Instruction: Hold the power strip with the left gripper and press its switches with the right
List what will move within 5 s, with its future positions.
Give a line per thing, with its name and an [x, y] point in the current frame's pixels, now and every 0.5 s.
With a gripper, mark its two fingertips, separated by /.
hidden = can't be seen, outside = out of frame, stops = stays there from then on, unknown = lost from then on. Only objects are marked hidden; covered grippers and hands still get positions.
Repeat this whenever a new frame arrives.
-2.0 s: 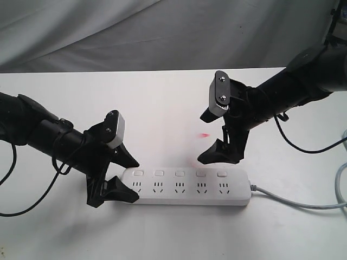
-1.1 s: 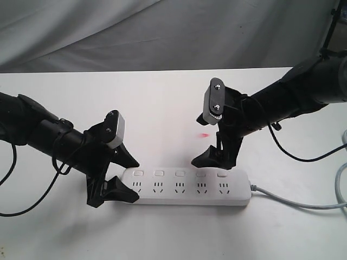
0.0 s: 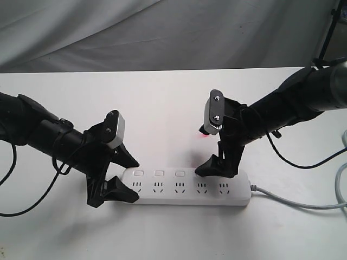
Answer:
robot's right gripper: [232, 157]/[243, 124] [234, 157]/[244, 124] [233, 141]/[246, 106] [234, 131]/[248, 95] [254, 141]/[268, 108] [251, 150]/[265, 117] [252, 155]/[268, 123] [250, 159]/[266, 128] [251, 160]/[268, 131] [259, 161]/[276, 133] [254, 149]/[272, 119]

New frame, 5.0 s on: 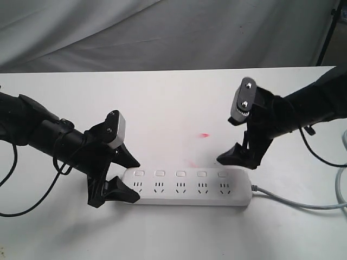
robot's right gripper: [254, 149]/[272, 119] [254, 58]/[289, 27] [254, 48]/[276, 24] [254, 40]/[254, 40] [249, 54]/[249, 54] [275, 3]/[275, 3] outside outside outside outside outside

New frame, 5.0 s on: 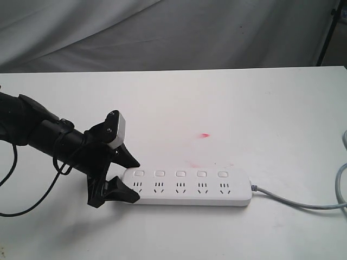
robot's left gripper: [149, 205]/[143, 235] [149, 205]/[143, 235] [149, 205]/[143, 235] [149, 205]/[143, 235] [149, 205]/[143, 235] [150, 202]/[143, 240] [152, 175]/[149, 190] [143, 144]/[143, 144] [141, 139]/[141, 140] [119, 83]/[119, 83] outside

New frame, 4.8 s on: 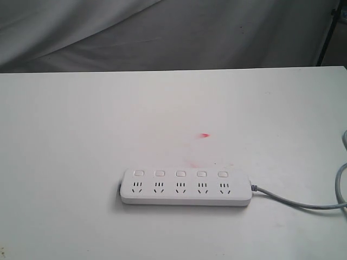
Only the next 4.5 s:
robot's left gripper: [27, 3]/[27, 3] outside outside outside outside outside outside outside outside outside

